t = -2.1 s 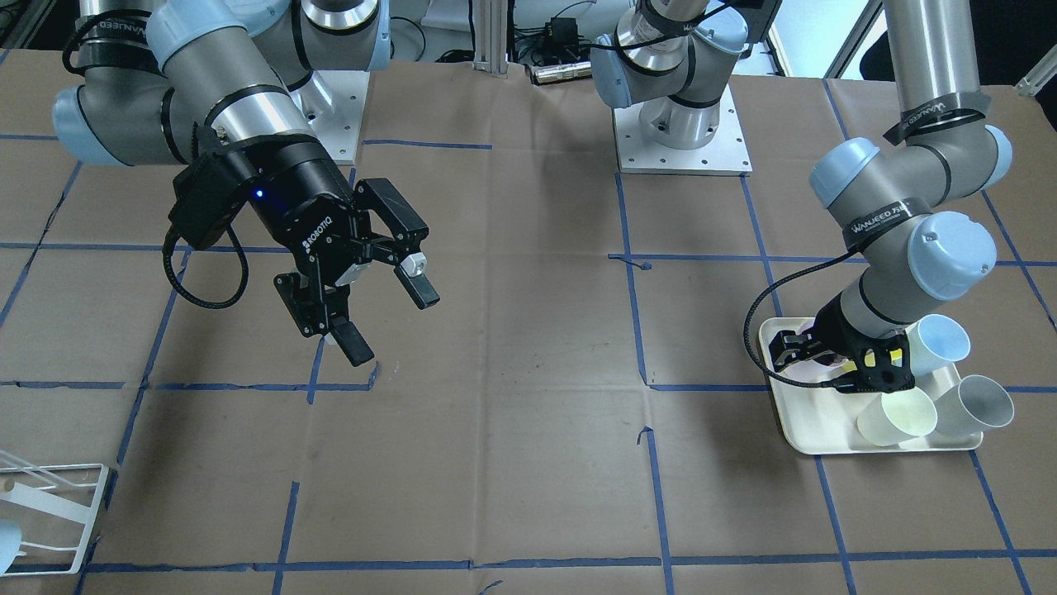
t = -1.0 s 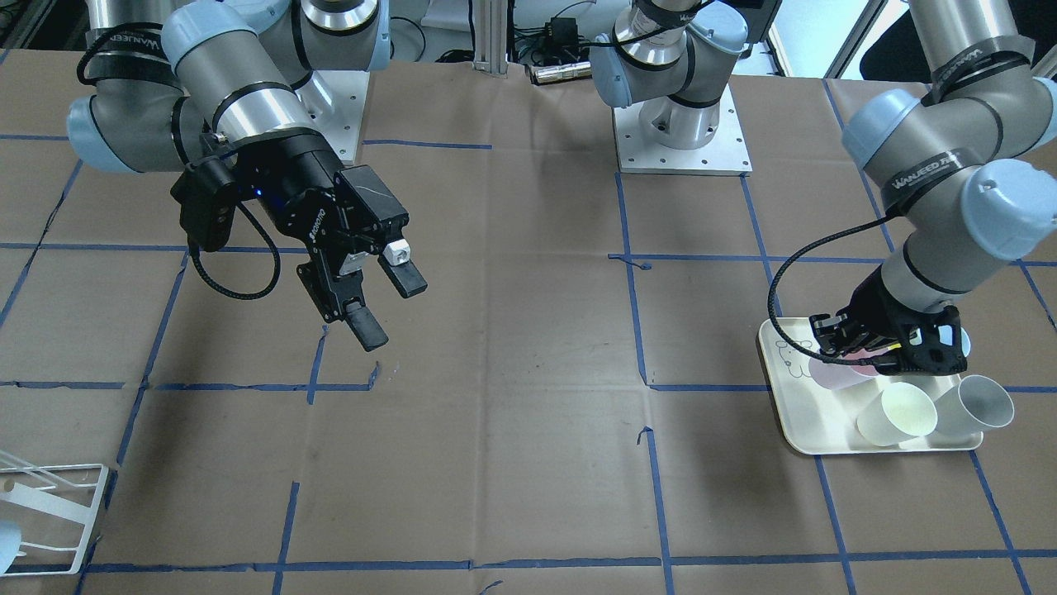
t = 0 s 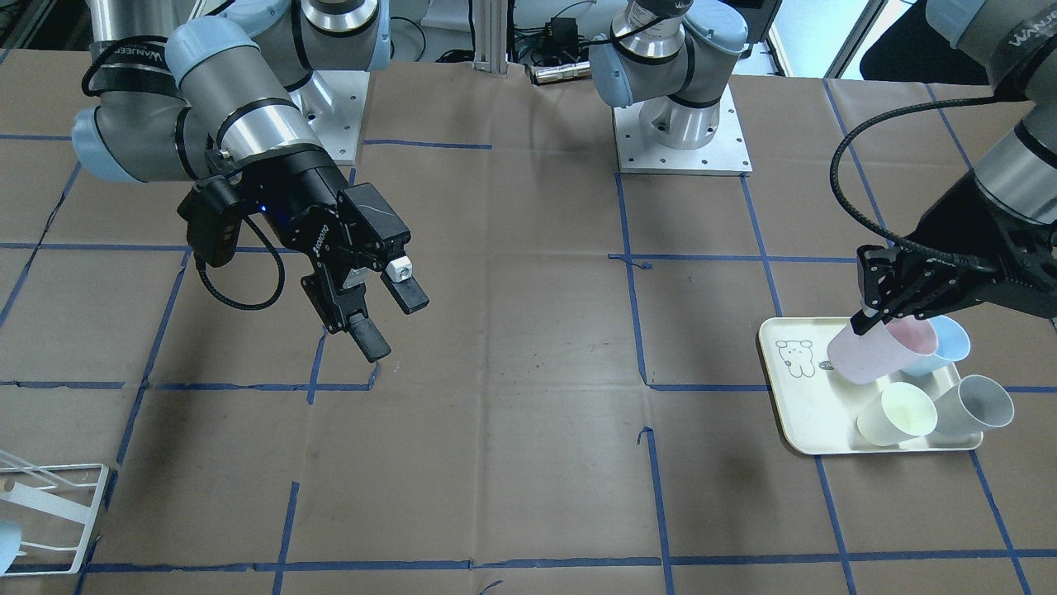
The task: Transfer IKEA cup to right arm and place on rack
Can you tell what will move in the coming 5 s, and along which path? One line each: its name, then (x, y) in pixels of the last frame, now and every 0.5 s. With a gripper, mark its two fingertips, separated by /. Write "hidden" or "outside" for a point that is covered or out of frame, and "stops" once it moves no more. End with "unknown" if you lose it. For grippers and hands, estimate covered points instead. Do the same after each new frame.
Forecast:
pale pink cup: (880, 349) (853, 405) (819, 451) (764, 465) (708, 479) (659, 431) (611, 374) (563, 317) (547, 291) (540, 286) (536, 296)
robot's left gripper: (858, 331)/(856, 331) (838, 373)/(836, 372) (805, 423)/(802, 421) (760, 440)/(758, 438) (701, 448)/(699, 446) (634, 410)/(633, 407) (591, 344)/(590, 341) (559, 290)/(558, 287) (538, 248)/(537, 246) (537, 259)/(536, 257) (536, 270)/(535, 267)
robot's right gripper: (416, 308)/(383, 354) (415, 313)/(383, 357) (411, 315)/(379, 359) (409, 316)/(379, 359) (398, 316)/(387, 356) (397, 334)/(393, 373) (396, 338)/(393, 376) (390, 346)/(395, 379) (380, 347)/(393, 382) (353, 318)/(375, 357) (424, 269)/(436, 315)

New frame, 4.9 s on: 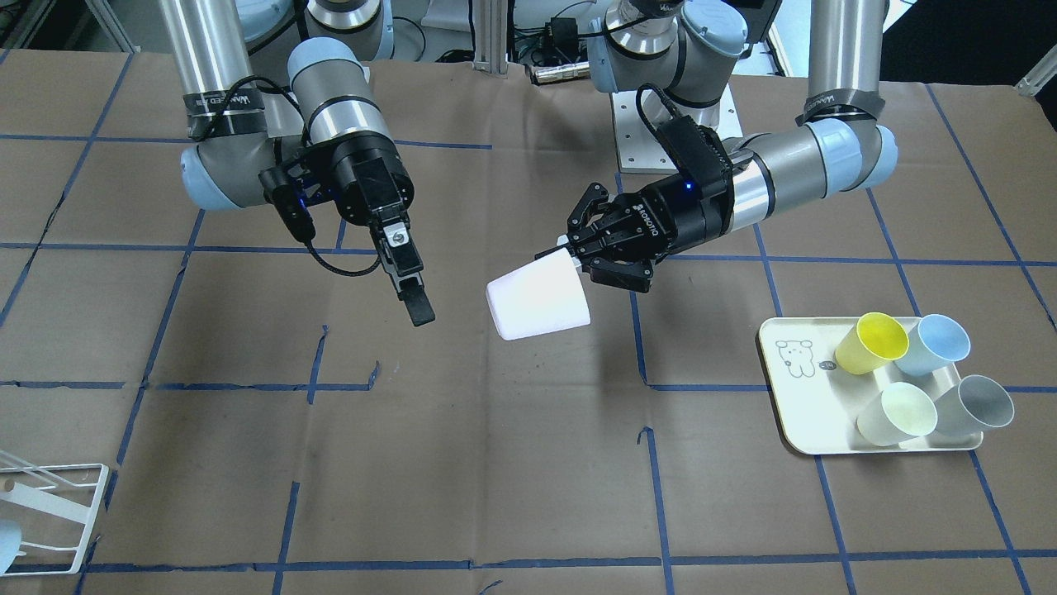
pale pink cup: (540, 297) (528, 293) (516, 289) (515, 288) (515, 286) (515, 283) stops
robot's left gripper: (537, 268)/(536, 266) (525, 265)/(524, 263) (515, 261)/(514, 258) (514, 259)/(513, 257) (514, 258)/(513, 256) (514, 254)/(513, 251) (514, 248)/(513, 246) stops
robot's right gripper: (405, 275)/(420, 321) (440, 287)/(449, 326) (447, 312)/(454, 342) (452, 308)/(459, 339) (479, 293)/(485, 325) (488, 285)/(494, 321) (496, 286)/(500, 322) (500, 304)/(502, 331) (499, 299)/(501, 328) (495, 276)/(501, 311) (498, 274)/(504, 309)

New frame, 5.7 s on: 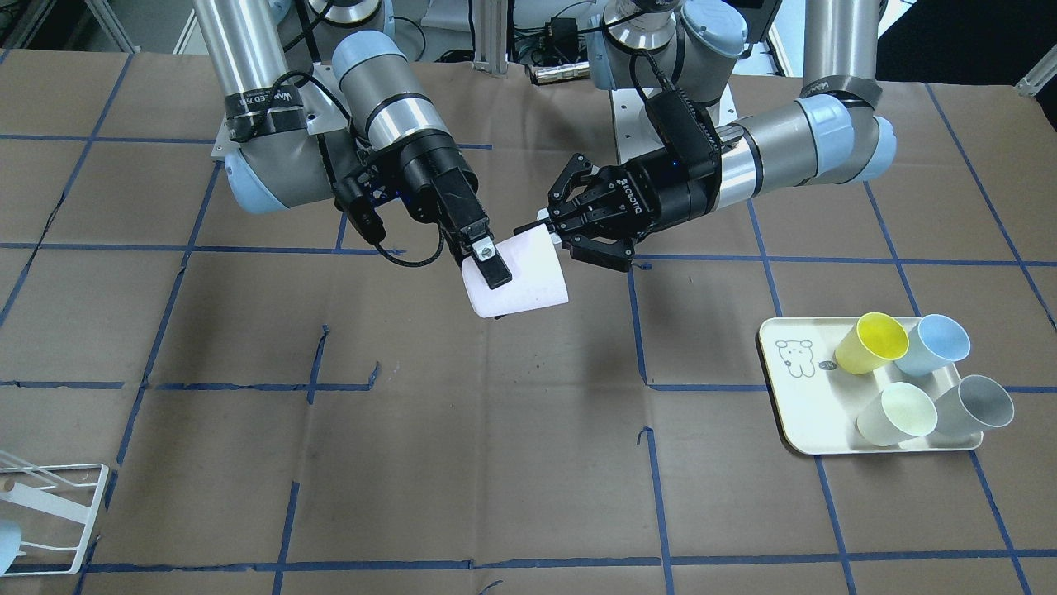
pale pink cup: (517, 274) (514, 275) (511, 275) (504, 278) (427, 314) (351, 349) (248, 385) hidden hidden hidden hidden
robot's left gripper: (515, 243)/(514, 241) (516, 246)/(515, 242) (537, 277)/(513, 227) (567, 285)/(528, 211) (623, 319)/(573, 242) (671, 356)/(611, 286) (721, 381)/(653, 333) (738, 382)/(667, 349) (740, 354)/(663, 331) (761, 300)/(685, 290) (758, 258)/(685, 254)
robot's right gripper: (500, 282)/(505, 311) (503, 286)/(507, 311) (504, 286)/(508, 310) (493, 292)/(498, 316) (423, 324)/(436, 347) (343, 354)/(334, 385) (262, 383)/(219, 413) (85, 419)/(12, 431) outside outside outside

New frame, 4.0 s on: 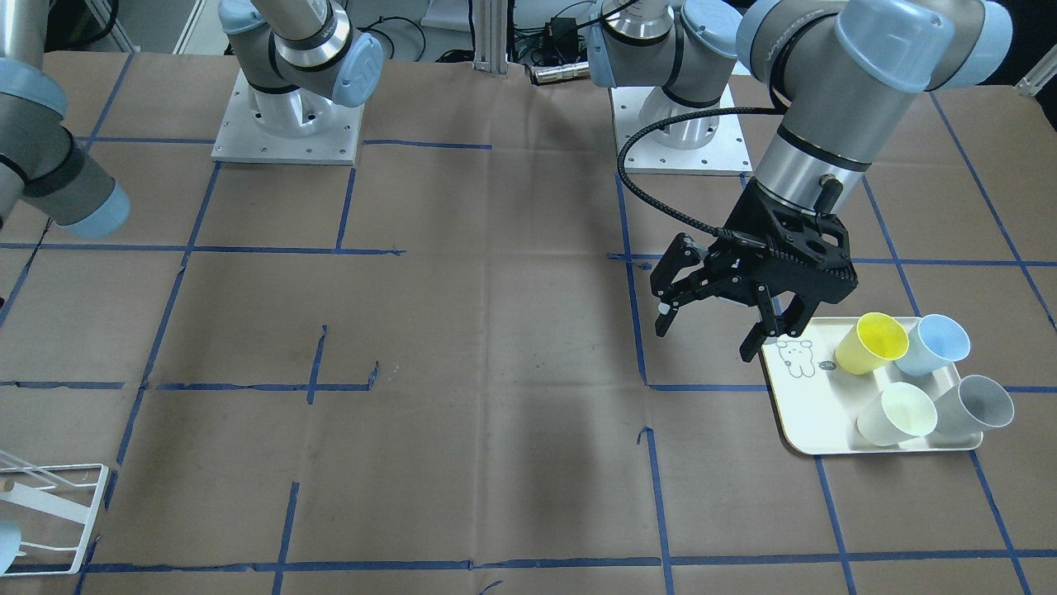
robot's left gripper: (739, 357)/(662, 334) (761, 303)/(684, 293) (757, 261)/(684, 256) (767, 233)/(692, 229) (771, 234)/(697, 233) (769, 236)/(695, 234) (762, 228)/(686, 225) (762, 226)/(686, 223) (763, 225)/(687, 221) (766, 225)/(690, 221) (771, 225)/(695, 222)

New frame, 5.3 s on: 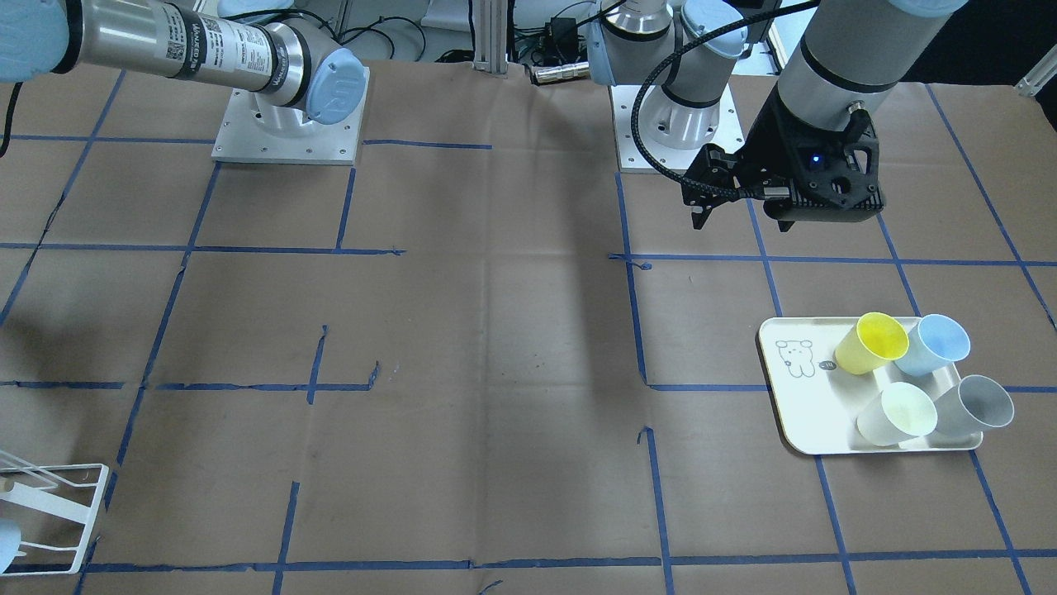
robot's right gripper: outside outside outside outside outside outside (106, 332)/(22, 345) (279, 253)/(202, 272) (332, 202)/(253, 223) (333, 161)/(251, 177) (333, 157)/(253, 168)

